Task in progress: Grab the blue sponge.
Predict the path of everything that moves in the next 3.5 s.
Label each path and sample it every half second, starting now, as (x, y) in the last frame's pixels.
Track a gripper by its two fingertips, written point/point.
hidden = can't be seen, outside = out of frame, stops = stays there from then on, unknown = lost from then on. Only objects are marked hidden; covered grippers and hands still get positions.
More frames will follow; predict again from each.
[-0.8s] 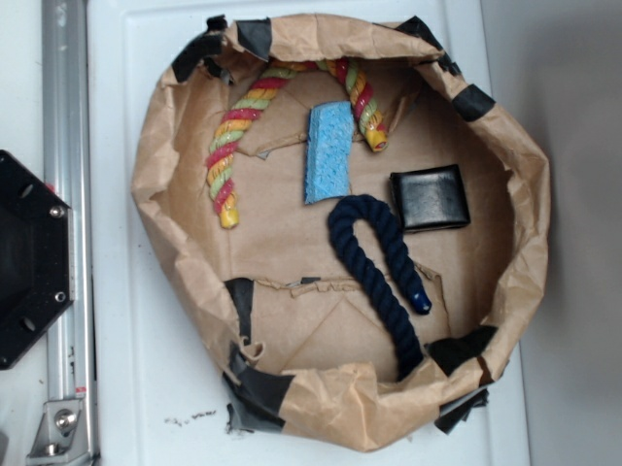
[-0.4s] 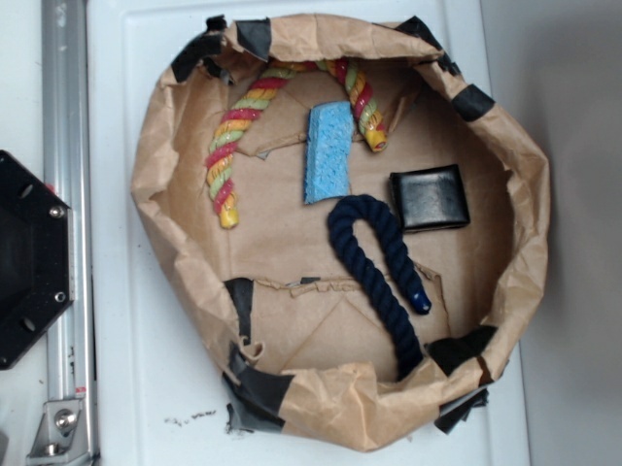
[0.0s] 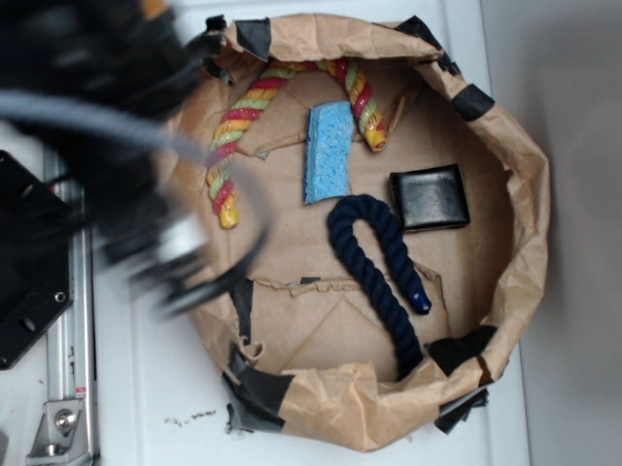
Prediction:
blue sponge: (328, 152) (328, 152) (328, 152) (331, 152) (341, 150) (346, 152) stops
black robot gripper: (113, 238)/(168, 260) (197, 184)/(260, 212) (251, 140)/(316, 172) (269, 115)/(327, 149) (308, 110)/(362, 145) (322, 119)/(369, 144) (330, 126)/(369, 142) (336, 133)/(368, 143)

